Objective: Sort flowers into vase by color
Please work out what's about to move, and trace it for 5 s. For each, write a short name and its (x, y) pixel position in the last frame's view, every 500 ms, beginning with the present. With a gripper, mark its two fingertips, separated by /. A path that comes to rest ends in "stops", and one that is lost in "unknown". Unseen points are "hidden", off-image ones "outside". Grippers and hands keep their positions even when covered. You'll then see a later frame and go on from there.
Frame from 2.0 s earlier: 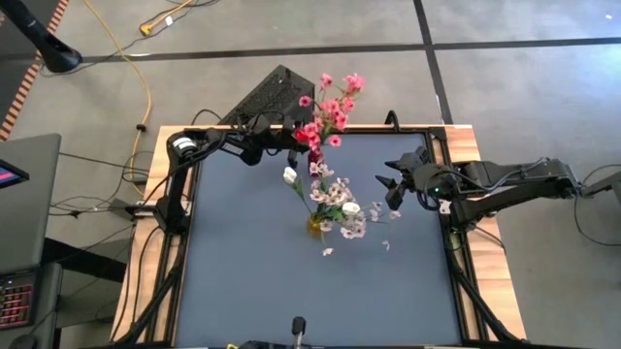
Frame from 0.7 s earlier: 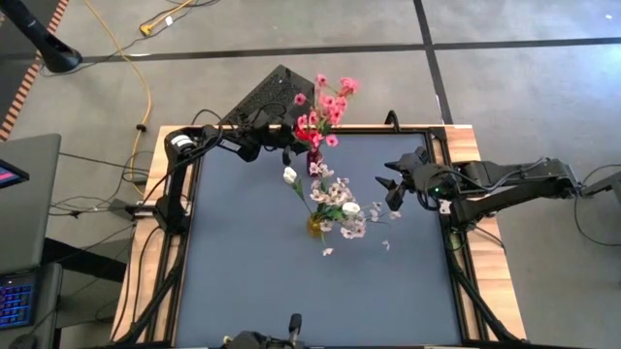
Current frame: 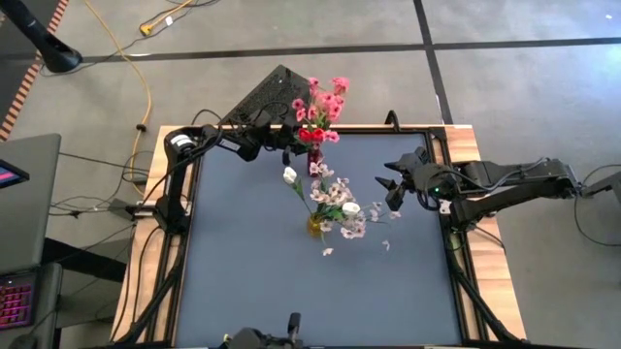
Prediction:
robot's left gripper: (318, 148)/(318, 148) (316, 147)/(315, 150) (315, 150)/(313, 154) (314, 147)/(309, 153) (305, 145)/(299, 150) (295, 137)/(289, 141) (290, 111)/(285, 116) (276, 97)/(278, 105) (276, 105)/(278, 114) (282, 134)/(282, 146) (258, 152)/(259, 162)
robot's right gripper: (376, 178)/(385, 165) (376, 178)/(385, 165) (375, 177)/(385, 164) (375, 177)/(384, 165) (375, 177)/(384, 165) (375, 178)/(384, 165) (375, 176)/(384, 163) (377, 163)/(386, 150) (375, 154)/(382, 140) (381, 155)/(388, 142) (379, 168)/(383, 155)

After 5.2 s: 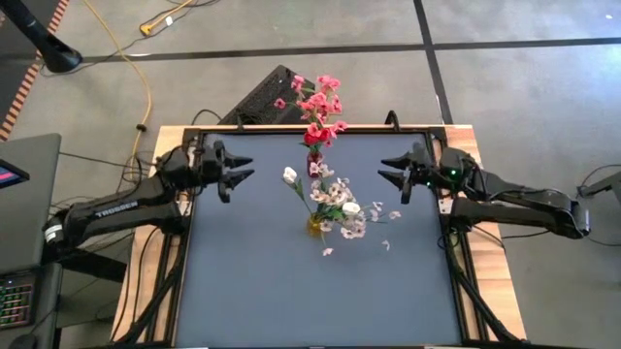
robot's left gripper: (252, 161)/(254, 170) (246, 171)/(247, 179) (249, 182)/(250, 191) (250, 187)/(251, 197) (249, 186)/(251, 196) (249, 186)/(251, 196) (250, 190)/(252, 199) (248, 185)/(249, 196) (242, 187)/(242, 198) (246, 192)/(246, 203) (249, 201)/(249, 212)
robot's right gripper: (378, 171)/(382, 161) (392, 174)/(393, 173) (395, 181)/(395, 180) (392, 184)/(392, 184) stops

